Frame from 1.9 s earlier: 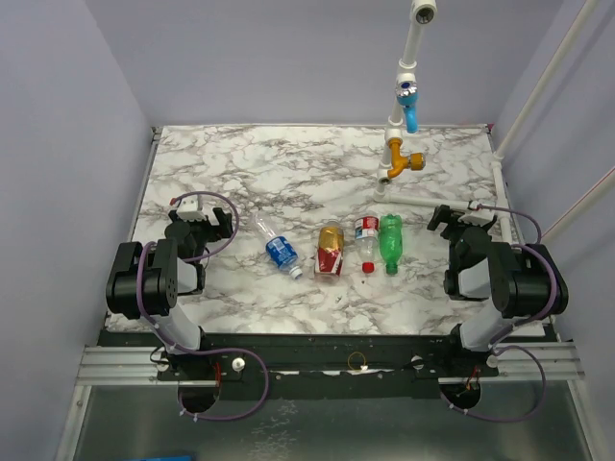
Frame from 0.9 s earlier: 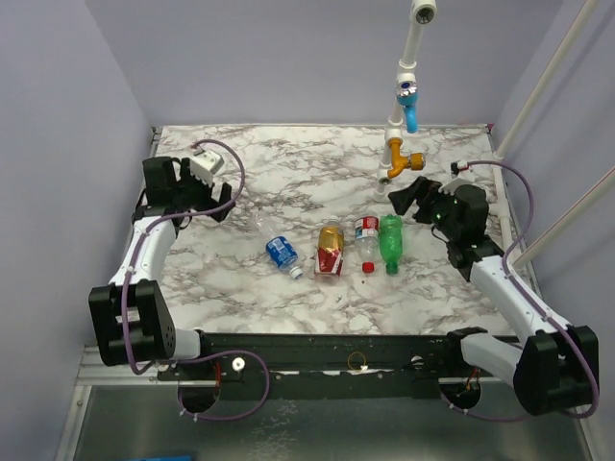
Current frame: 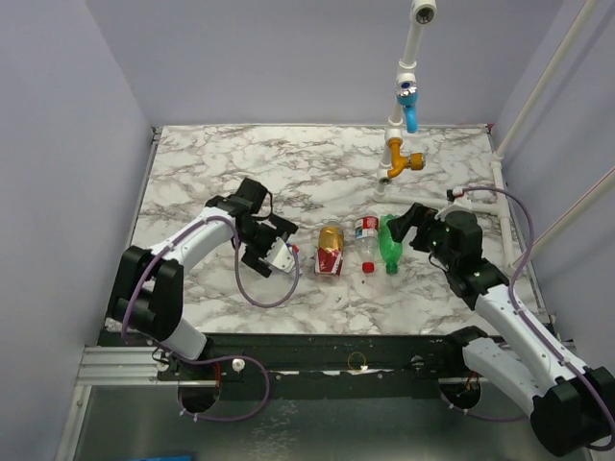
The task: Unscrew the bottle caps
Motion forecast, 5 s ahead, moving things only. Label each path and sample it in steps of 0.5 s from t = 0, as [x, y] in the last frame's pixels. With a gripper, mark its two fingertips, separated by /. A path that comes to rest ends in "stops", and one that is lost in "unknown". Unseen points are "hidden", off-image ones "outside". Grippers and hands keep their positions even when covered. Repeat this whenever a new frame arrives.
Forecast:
clear bottle with blue label: [276, 245] [276, 246] [283, 246] [298, 203] [295, 207] [294, 212] [296, 216] [297, 219] [299, 219] [300, 216] [298, 210]
white and blue bottle cap: [296, 273] [299, 271] [316, 266] [324, 180] [303, 172] [306, 174] [307, 177] [309, 180] [313, 179] [318, 175] [319, 170]
robot's left gripper: [288, 236]/[271, 264] [291, 237]/[271, 259] [285, 243]/[279, 257] [296, 192]/[303, 211] [293, 198]/[302, 215] [296, 207]/[305, 222] [295, 211]/[304, 225] [299, 213]/[306, 229] [299, 217]/[308, 238] [304, 212]/[317, 240] [306, 217]/[312, 231]
robot's right gripper: [390, 221]/[417, 229] [376, 236]/[403, 241] [361, 232]/[389, 234] [333, 173]/[357, 174] [309, 177]/[334, 176] [302, 185]/[326, 175] [296, 180]/[315, 171] [304, 186]/[324, 178] [292, 185]/[300, 181] [303, 172]/[309, 168] [299, 163]/[317, 157]

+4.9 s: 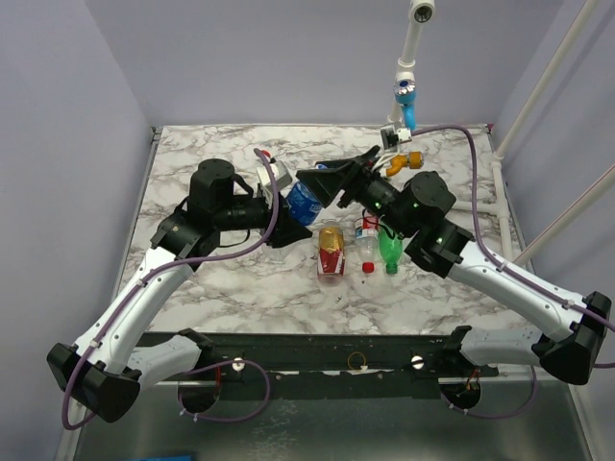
clear bottle with blue label: [298, 210] [297, 206] [295, 202] [300, 215] [302, 215] [298, 207] [296, 202] [300, 210] [300, 205] [298, 200] [293, 196]
robot's left gripper: [307, 219]/[313, 232] [299, 209]/[307, 223] [298, 206]/[306, 220] [314, 219]/[316, 234] [318, 236]/[314, 251] [305, 205]/[311, 220] [300, 203]/[307, 217] [315, 225]/[316, 241] [316, 239]/[313, 254] [301, 198]/[309, 212] [296, 197]/[305, 211]
robot's right gripper: [300, 170]/[316, 162] [298, 156]/[314, 154] [302, 158]/[310, 157] [305, 169]/[310, 161] [307, 195]/[313, 163] [295, 143]/[320, 132] [301, 155]/[309, 153] [303, 180]/[306, 170] [303, 199]/[313, 162] [290, 145]/[319, 137] [301, 152]/[309, 150]

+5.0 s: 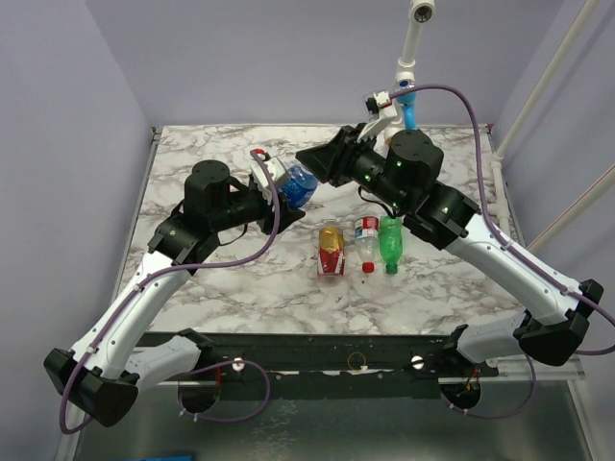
clear bottle with blue label: [293, 196] [299, 223] [298, 208] [295, 196] [292, 191] [296, 205] [297, 202] [296, 197] [294, 193] [297, 214] [295, 224]
white and blue bottle cap: hidden [322, 181] hidden hidden hidden [316, 165] hidden hidden hidden [335, 162] hidden
robot's left gripper: [296, 197]/[305, 211] [315, 232]/[315, 247] [315, 220]/[317, 235] [297, 197]/[305, 211] [294, 191]/[304, 205] [306, 207]/[311, 222] [317, 241]/[314, 257] [305, 199]/[312, 214] [299, 195]/[307, 209] [307, 215]/[311, 231] [304, 231]/[307, 248]
robot's right gripper: [301, 152]/[309, 150] [305, 187]/[308, 176] [301, 174]/[325, 150] [293, 147]/[318, 140] [297, 149]/[313, 145] [305, 169]/[311, 162] [316, 198]/[318, 185] [295, 151]/[325, 136] [304, 148]/[312, 145] [316, 163]/[322, 155] [334, 200]/[341, 193]

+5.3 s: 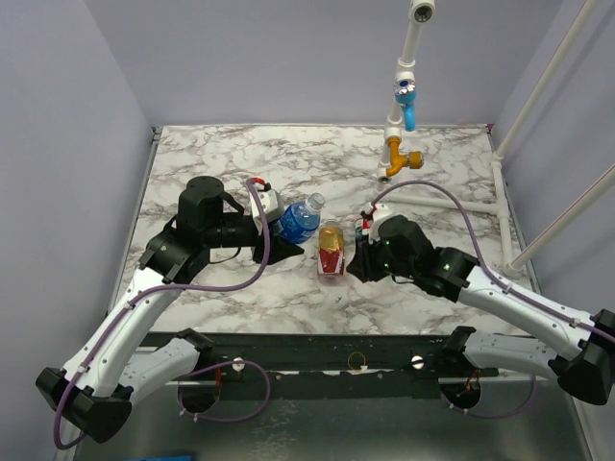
clear bottle with blue label: [293, 227] [293, 226] [293, 226] [293, 226] [292, 227] [291, 227] [288, 202] [283, 179] [283, 171] stops
robot's left gripper: [301, 233]/[305, 249] [300, 232]/[304, 248] [300, 231]/[304, 248] [300, 232]/[304, 248] [300, 232]/[304, 248] [294, 219]/[306, 254] [256, 209]/[282, 239] [237, 218]/[268, 243] [238, 220]/[269, 246] [242, 221]/[271, 248] [244, 222]/[272, 249]
robot's right gripper: [349, 266]/[357, 262] [359, 284]/[367, 283] [353, 290]/[372, 288] [337, 236]/[363, 229] [296, 205]/[317, 189] [298, 200]/[304, 194] [282, 177]/[291, 171] [273, 147]/[281, 142] [272, 152]/[280, 147] [265, 156]/[285, 145] [262, 162]/[289, 146]

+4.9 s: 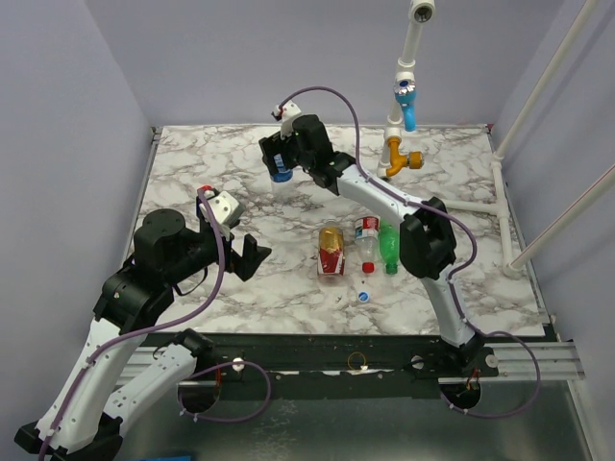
amber tea bottle with red and gold label: [331, 249] [331, 249] [330, 249] [327, 245] [314, 207] [288, 183] [275, 179] [270, 188] [272, 207] [274, 216] [272, 221]
robot's left gripper: [243, 222]/[272, 249] [244, 220]/[273, 247] [248, 219]/[276, 246] [250, 220]/[277, 247] [256, 224]/[282, 251] [273, 207]/[295, 229] [279, 213]/[295, 233] [275, 218]/[286, 237] [273, 228]/[282, 251] [271, 226]/[284, 264] [280, 211]/[296, 244]
robot's right gripper: [262, 161]/[289, 145] [269, 186]/[299, 172] [310, 250]/[341, 243] [315, 256]/[341, 250] [301, 216]/[321, 210] [267, 192]/[285, 180] [257, 193]/[273, 180] [257, 195]/[280, 174] [255, 166]/[284, 139] [263, 176]/[273, 167] [258, 189]/[266, 180]

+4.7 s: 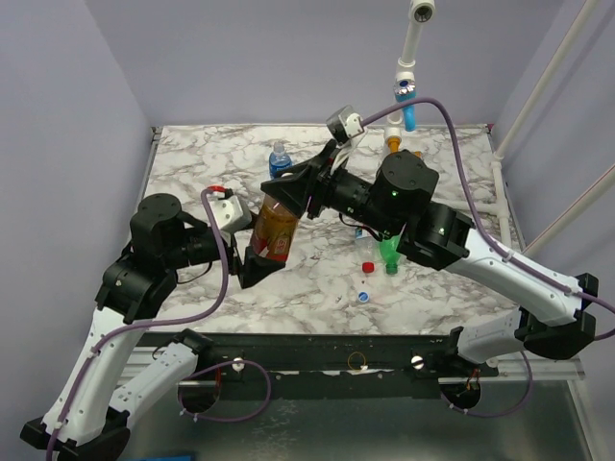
amber tea bottle with red and gold label: [276, 222] [271, 221] [268, 219] [267, 216] [266, 213] [268, 225] [272, 245] [269, 221] [266, 210] [271, 221] [276, 234]
robot's left gripper: [272, 223]/[286, 262] [282, 215]/[296, 242] [274, 210]/[285, 230] [269, 207]/[282, 226] [269, 207]/[282, 226] [275, 212]/[286, 232] [295, 246]/[292, 270] [280, 211]/[290, 231] [270, 204]/[283, 224] [274, 209]/[286, 229] [297, 248]/[294, 271]
robot's right gripper: [263, 183]/[272, 174] [256, 186]/[265, 177] [259, 175]/[283, 158] [252, 178]/[271, 166] [256, 177]/[271, 167] [258, 181]/[266, 173] [271, 220]/[271, 205] [256, 154]/[288, 126] [252, 166]/[277, 152] [261, 173]/[270, 166] [273, 215]/[275, 201]

